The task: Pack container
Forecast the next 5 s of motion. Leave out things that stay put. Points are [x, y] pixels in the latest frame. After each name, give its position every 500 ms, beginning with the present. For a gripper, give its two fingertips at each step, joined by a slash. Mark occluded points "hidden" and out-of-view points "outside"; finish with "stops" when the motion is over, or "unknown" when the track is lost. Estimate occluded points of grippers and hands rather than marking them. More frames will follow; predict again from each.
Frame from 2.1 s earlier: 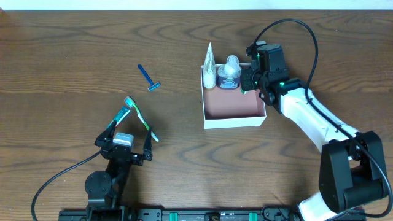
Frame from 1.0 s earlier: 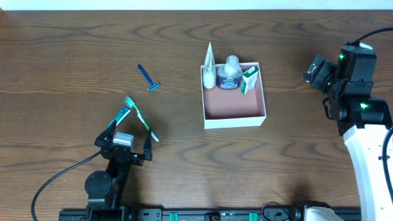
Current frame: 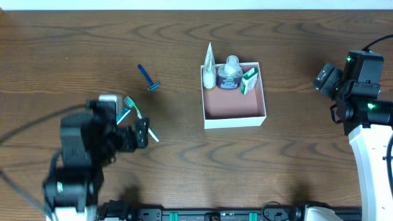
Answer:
teal and white toothpaste tube: [114, 124] [114, 124] [114, 124] [115, 125] [121, 124] [126, 124] [140, 117] [158, 106] [177, 95] [206, 93] [235, 97]
robot's left gripper: [116, 116]/[150, 120] [114, 112]/[145, 116] [99, 114]/[130, 121] [97, 123]/[124, 128] [104, 127]/[128, 131] [121, 125]/[131, 127] [127, 126]/[128, 126] [137, 120]/[137, 120] [159, 98]/[160, 98] [224, 97]/[224, 97] [232, 95]/[232, 95]

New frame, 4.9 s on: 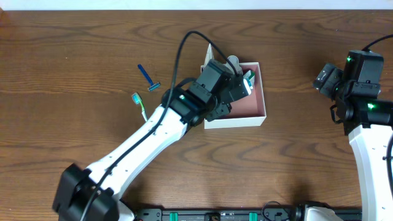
teal and white toothpaste tube: [235, 97] hidden hidden hidden hidden [233, 106] stops
robot's left gripper: [230, 96]/[231, 97] [245, 102]/[245, 102] [241, 104]/[241, 105] [237, 83]/[240, 114] [171, 80]/[205, 97] [125, 86]/[157, 80] [128, 105]/[157, 97] [136, 119]/[162, 109] [142, 121]/[164, 112] [148, 117]/[156, 114] [152, 115]/[152, 115]

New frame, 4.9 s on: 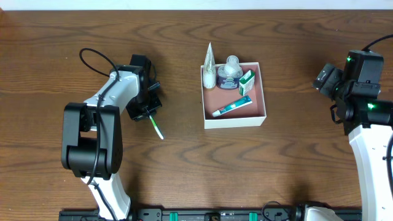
green and white toothbrush: [150, 115] [152, 110] [190, 82] [229, 96] hidden hidden hidden [232, 103] stops
robot's left gripper: [152, 115]/[152, 115] [153, 106]/[154, 105] [190, 74]/[191, 75] [239, 103]/[239, 104] [244, 105]/[244, 105] [244, 91]/[243, 113] [243, 74]/[253, 105] [198, 64]/[232, 91] [115, 45]/[151, 41] [131, 63]/[161, 58] [133, 75]/[160, 67]

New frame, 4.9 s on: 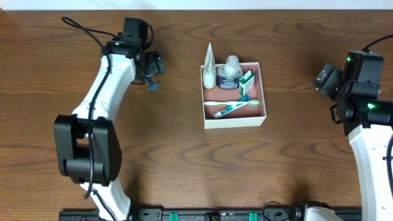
blue disposable razor: [149, 78] [149, 78] [149, 78] [149, 78] [149, 78] [149, 79] hidden hidden hidden hidden [241, 114]
robot's left gripper: [132, 72]/[160, 65] [136, 80]/[162, 73] [137, 78]/[162, 70] [139, 86]/[164, 78] [145, 83]/[158, 79] [151, 81]/[152, 81] [152, 84]/[152, 84] [155, 55]/[156, 54] [224, 97]/[224, 98] [235, 105]/[235, 105] [233, 92]/[235, 105]

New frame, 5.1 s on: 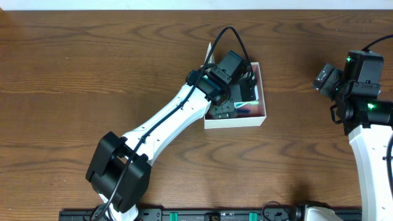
robot's left gripper: [232, 85]/[235, 112] [230, 79]/[236, 110] [196, 75]/[218, 110] [116, 118]/[156, 146] [100, 159]/[140, 183] [103, 144]/[143, 149] [107, 127]/[141, 127] [107, 122]/[141, 125] [111, 125]/[144, 128] stops

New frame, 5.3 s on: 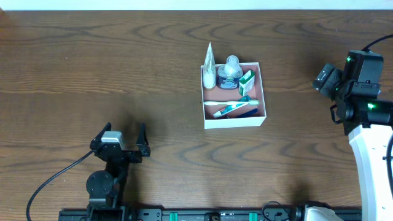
robot's right gripper: [326, 73]/[358, 90] [337, 72]/[372, 91] [340, 107]/[374, 125] [313, 112]/[344, 117] [299, 116]/[330, 118] [288, 123]/[321, 123] stops

